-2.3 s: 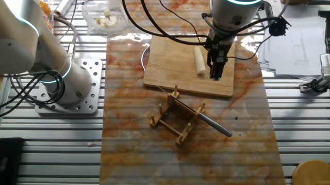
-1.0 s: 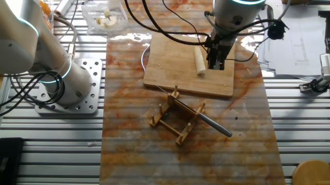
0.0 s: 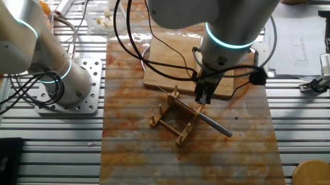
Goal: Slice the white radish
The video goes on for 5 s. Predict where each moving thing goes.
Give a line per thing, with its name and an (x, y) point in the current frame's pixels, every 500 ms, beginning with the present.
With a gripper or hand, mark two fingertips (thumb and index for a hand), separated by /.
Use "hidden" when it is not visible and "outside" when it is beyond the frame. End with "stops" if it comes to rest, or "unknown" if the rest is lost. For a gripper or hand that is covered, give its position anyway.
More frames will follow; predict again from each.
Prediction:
steel cleaver: (194, 111) (194, 111) (194, 111) (194, 111) (194, 111) (194, 111) (195, 110) (195, 110) (196, 107) (196, 104) (196, 104)
gripper: (199, 97)/(198, 99) (195, 95)/(193, 107) (191, 99)/(189, 109) (189, 102)/(187, 112) (189, 103)/(187, 113) (190, 103)/(188, 112) (192, 101)/(189, 111) (192, 101)/(189, 110) (193, 99)/(191, 108) (194, 98)/(192, 108) (193, 101)/(191, 106)

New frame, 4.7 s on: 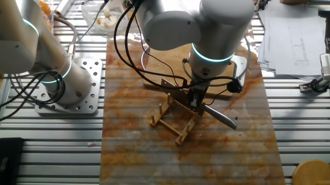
steel cleaver: (196, 104) (196, 104) (197, 103) (197, 102) (197, 101) (199, 100) (205, 78) (213, 63) (219, 57) stops
human hand on the left: outside outside outside outside outside outside (197, 26)/(189, 35) (183, 39)/(177, 50) (193, 46)/(190, 56) (187, 13)/(183, 22) outside
gripper: (194, 99)/(192, 107) (193, 101)/(192, 106) (192, 101)/(191, 106) (192, 102)/(191, 106) (192, 104)/(191, 105) (193, 102)/(193, 102) (197, 83)/(197, 84) (210, 67)/(210, 67) (214, 62)/(215, 62) stops

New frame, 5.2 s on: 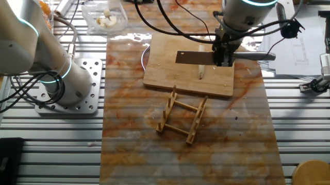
steel cleaver: (220, 58) (220, 58) (220, 59) (221, 49) (220, 40) (218, 36) (212, 38) (205, 39) (202, 39) (200, 40) (199, 40)
gripper: (215, 62)/(215, 62) (214, 62)/(214, 62) (214, 62)/(214, 62) (215, 51)/(215, 52) (214, 42)/(214, 43) (212, 42)/(212, 42) (207, 43)/(207, 43) (199, 43)/(199, 43) (198, 44)/(198, 44) (197, 45)/(197, 45) (195, 45)/(195, 45)

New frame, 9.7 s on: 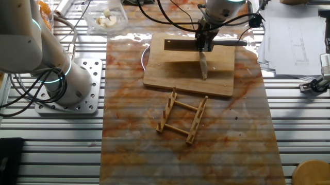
steel cleaver: (201, 45) (201, 47) (200, 48) (200, 48) (200, 49) (201, 50) (207, 53) (213, 57) (218, 61) (224, 64) (230, 68)
long white radish: (203, 63) (203, 64) (203, 64) (203, 64) (204, 64) (204, 66) (205, 71) (207, 75) (208, 80) (209, 85) (210, 90)
gripper: (196, 50)/(196, 50) (195, 52)/(196, 52) (195, 52)/(195, 53) (195, 53)/(195, 53) (195, 53)/(195, 53) (196, 54)/(196, 54) (195, 54)/(195, 55) (197, 55)/(197, 55) (204, 58)/(204, 58) (217, 64)/(217, 65) (234, 77)/(234, 77)

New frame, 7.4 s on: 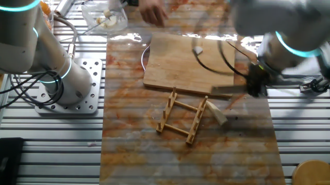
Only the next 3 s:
steel cleaver: (257, 86) (234, 66) (212, 44) (204, 36) (199, 33) (196, 30) (196, 30)
long white radish: (217, 113) (217, 113) (217, 113) (217, 113) (217, 113) (221, 110) (229, 103)
human hand on the right: outside outside outside outside outside (222, 87)/(224, 99) (219, 102)/(220, 109)
gripper: (243, 87)/(243, 87) (223, 66)/(223, 66) (201, 45)/(201, 45) (192, 37)/(192, 37) stops

